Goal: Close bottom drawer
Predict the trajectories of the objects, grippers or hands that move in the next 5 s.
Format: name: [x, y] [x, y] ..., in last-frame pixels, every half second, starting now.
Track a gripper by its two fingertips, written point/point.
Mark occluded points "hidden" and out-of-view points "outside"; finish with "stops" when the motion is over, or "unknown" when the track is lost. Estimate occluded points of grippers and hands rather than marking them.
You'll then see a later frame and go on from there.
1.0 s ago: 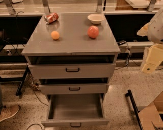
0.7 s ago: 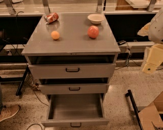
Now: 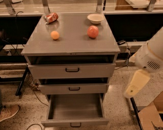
robot gripper with yellow fingers: [127, 96]/[129, 60] [113, 112]/[120, 79] [110, 114]/[119, 83] [101, 113]/[106, 99] [96, 109]/[95, 106] [96, 112]/[95, 109] [96, 116]/[95, 113] [96, 121]/[95, 118] [97, 126]/[95, 123] stops

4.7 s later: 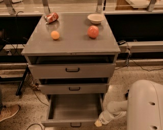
grey metal drawer with black handle: [76, 111] [76, 110] [75, 110] [75, 109] [76, 108] [76, 106] [76, 104] [76, 103] [76, 101] [76, 98] [76, 98]
robot gripper with yellow fingers: [97, 126]/[95, 124] [98, 127]/[96, 124] [99, 127]/[97, 125] [98, 126]/[96, 123] [97, 124]/[95, 121] [96, 122]/[94, 119] [94, 118]/[92, 116] [92, 115]/[91, 112] [90, 110]/[89, 108] [89, 107]/[87, 104] [87, 105]/[86, 103]

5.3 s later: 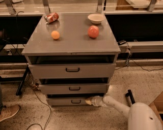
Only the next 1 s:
robot gripper with yellow fingers: [87, 103]/[85, 101] [86, 103]/[85, 101] [88, 107]/[86, 104]

